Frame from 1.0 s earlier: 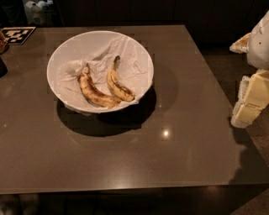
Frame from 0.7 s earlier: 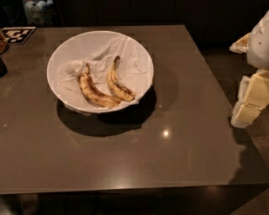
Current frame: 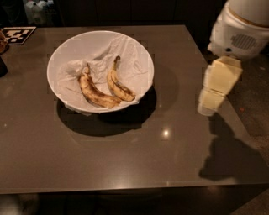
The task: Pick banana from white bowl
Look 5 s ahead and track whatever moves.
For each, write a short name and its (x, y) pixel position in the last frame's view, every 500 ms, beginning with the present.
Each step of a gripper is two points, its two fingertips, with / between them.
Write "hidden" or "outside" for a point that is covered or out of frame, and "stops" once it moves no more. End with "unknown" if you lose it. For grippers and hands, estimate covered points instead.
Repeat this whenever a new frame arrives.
robot gripper: (205, 113)/(210, 47) (164, 107)/(178, 45) (150, 102)/(167, 44) (128, 100)/(154, 47) (115, 96)/(148, 50) (108, 91)/(146, 51) (105, 88)/(141, 53) (101, 85)/(137, 55) (101, 82)/(136, 56) (105, 83)/(133, 62) (107, 86)/(129, 68)

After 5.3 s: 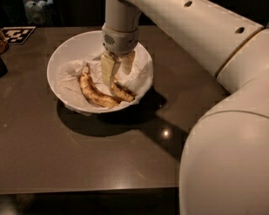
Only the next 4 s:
ripe yellow banana: (118, 84) (118, 84) (118, 84) (118, 84) (118, 84) (119, 83) (121, 78) (128, 73) (136, 69)
robot gripper: (108, 87)/(127, 73) (108, 89)/(127, 76) (108, 90)/(127, 79) (107, 92)/(123, 81) (109, 92)/(121, 82) (111, 89)/(121, 81) (113, 85)/(123, 77) (119, 79)/(129, 71) (127, 76)/(135, 67)

